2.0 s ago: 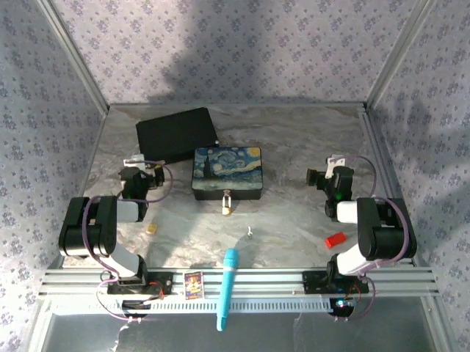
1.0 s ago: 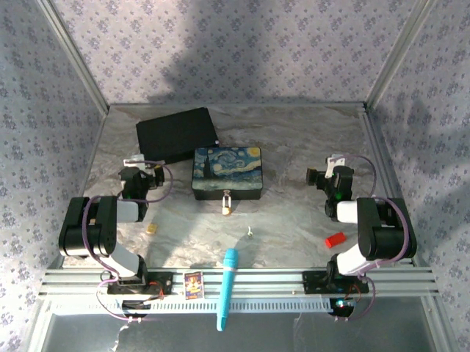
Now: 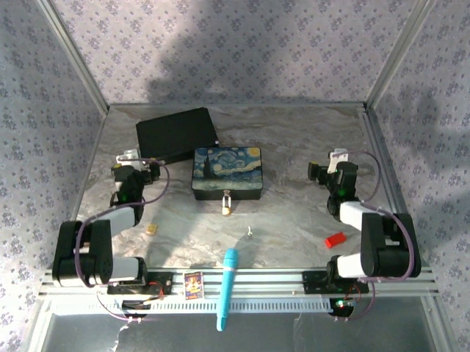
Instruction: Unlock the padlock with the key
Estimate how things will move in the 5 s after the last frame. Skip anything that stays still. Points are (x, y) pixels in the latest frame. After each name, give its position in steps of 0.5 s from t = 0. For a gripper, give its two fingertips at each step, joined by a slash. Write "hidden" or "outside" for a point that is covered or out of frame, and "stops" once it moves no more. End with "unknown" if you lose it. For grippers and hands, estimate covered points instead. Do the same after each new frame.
small silver key: (250, 232) (250, 232) (250, 232) (250, 232) hidden hidden hidden hidden (237, 221) (230, 217) (224, 209)
robot's left gripper: (125, 165)/(151, 160) (125, 168)/(146, 155) (172, 189)/(191, 179) (202, 207)/(221, 200) (200, 209)/(220, 202) (198, 209)/(219, 202) (196, 211)/(216, 202) (217, 211)/(230, 201) (233, 209)/(238, 202) (235, 208)/(235, 208) (223, 195)/(223, 195)
robot's right gripper: (315, 163)/(341, 164) (311, 149)/(335, 153) (269, 189)/(287, 187) (249, 225)/(262, 222) (250, 234)/(258, 232) (248, 236)/(254, 234) (255, 234)/(255, 234) (254, 226)/(254, 226) (239, 224)/(239, 224) (237, 221)/(238, 221) (226, 208)/(239, 203)

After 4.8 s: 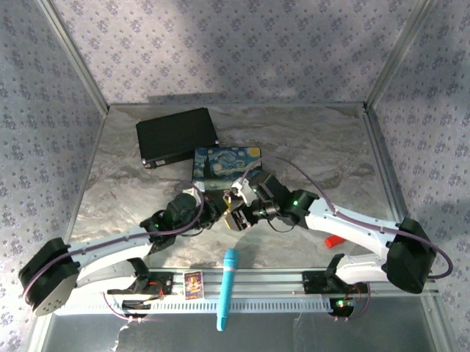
small silver key: (225, 216) (221, 199) (218, 189) (217, 189) (220, 189) (225, 188) (248, 195) (253, 202) (257, 208) (253, 208) (246, 210)
robot's left gripper: (229, 204)/(229, 204) (221, 184)/(221, 184) (217, 176)/(217, 176) (217, 176)/(217, 176) (218, 177)/(218, 177) (210, 190)/(217, 177) (211, 196)/(230, 190) (220, 205)/(235, 202) (226, 209)/(236, 208) (229, 207)/(231, 206) (228, 205)/(230, 204)
robot's right gripper: (227, 219)/(239, 209) (221, 195)/(228, 194) (222, 189)/(224, 189) (220, 189)/(222, 189) (223, 189)/(223, 189) (230, 188)/(230, 188) (252, 196)/(252, 196) (257, 204)/(257, 204) (259, 208)/(259, 208) (256, 209)/(256, 209) (249, 211)/(250, 211)

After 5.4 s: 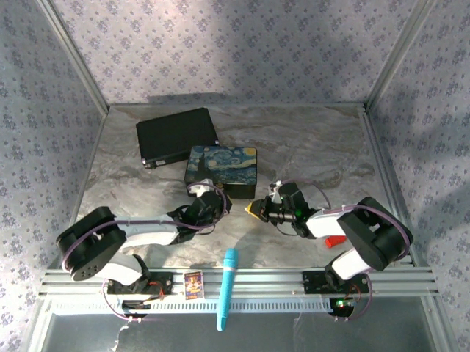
robot's left gripper: (226, 201)/(228, 200) (229, 199)/(231, 198) (231, 201)/(232, 199) (233, 201)/(234, 199) (235, 201)/(236, 199) stops

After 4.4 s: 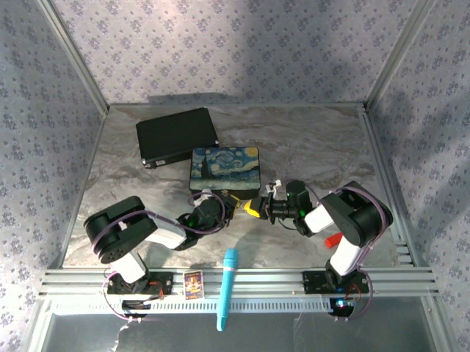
small silver key: (242, 205) (241, 208) (240, 210) (239, 212) (237, 214) (236, 215) (235, 215) stops
robot's left gripper: (237, 202)/(238, 200) (238, 202)/(238, 200) (236, 206)/(237, 204) (232, 209)/(233, 207) (231, 211)/(232, 209) (232, 211)/(233, 209) (231, 211)/(232, 209) (230, 210)/(231, 208) (232, 209)/(233, 207) stops
robot's right gripper: (245, 206)/(245, 207) (243, 205)/(243, 205) (245, 205)/(247, 207) (243, 208)/(258, 203) (239, 220)/(249, 207) (234, 219)/(239, 209) (236, 216)/(237, 214) (236, 215)/(236, 214) (238, 214)/(239, 213) (239, 213)/(240, 211) (240, 211)/(242, 210)

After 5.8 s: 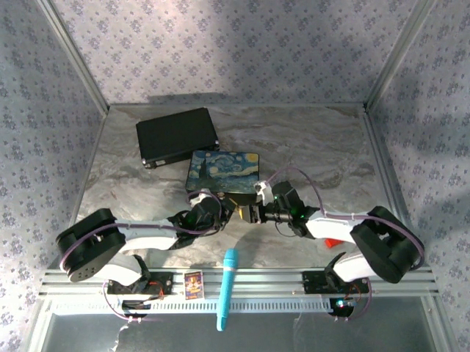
small silver key: (237, 211) (238, 215) (238, 218) (226, 221) (216, 220) hidden hidden hidden hidden hidden hidden
robot's left gripper: (234, 207)/(235, 205) (233, 212)/(234, 210) (236, 211)/(238, 210) (224, 213)/(226, 212) (212, 212)/(214, 211) (217, 214)/(219, 214) (213, 222)/(217, 222) (207, 219)/(209, 219) (205, 218)/(206, 218) (215, 217)/(218, 219) (217, 216)/(232, 223)
robot's right gripper: (241, 210)/(248, 207) (251, 205)/(263, 202) (256, 177)/(275, 177) (248, 179)/(265, 180) (244, 180)/(261, 181) (245, 180)/(261, 181) (244, 179)/(261, 180) (244, 178)/(260, 180) (244, 178)/(260, 179) (249, 175)/(265, 177) (249, 175)/(266, 176)

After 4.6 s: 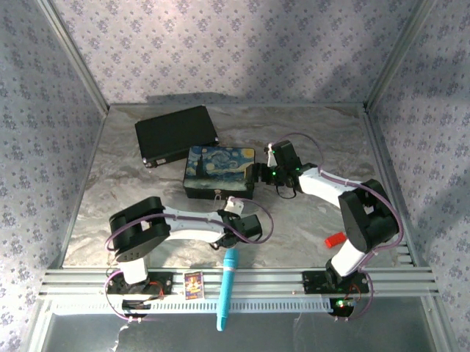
Starry Night tin box: (220, 173) (221, 173) (221, 173) (221, 173) (221, 173) (221, 173) (221, 173) (220, 173) (224, 173) (231, 172) (236, 172)
brass padlock: hidden hidden hidden hidden (218, 210) (217, 210) (215, 210) (214, 210) (225, 212) (236, 213) (245, 211)
small silver key: hidden hidden hidden hidden (218, 221) hidden hidden hidden (225, 221) (236, 222) (245, 221)
robot's left gripper: (217, 218)/(221, 220) (216, 213)/(238, 222) (209, 203)/(233, 203) (197, 204)/(215, 194) (194, 211)/(211, 199) (193, 211)/(210, 199) (192, 211)/(209, 199) (191, 211)/(208, 199) (185, 210)/(205, 199) (200, 176)/(223, 184) (220, 186)/(228, 199)
robot's right gripper: (249, 175)/(265, 177) (250, 175)/(270, 177) (254, 167)/(275, 164) (229, 207)/(242, 201) (217, 214)/(228, 209) (216, 217)/(226, 212) (216, 216)/(225, 212) (214, 213)/(220, 210) (225, 211)/(226, 210) (236, 211)/(238, 210) (245, 211)/(246, 210)

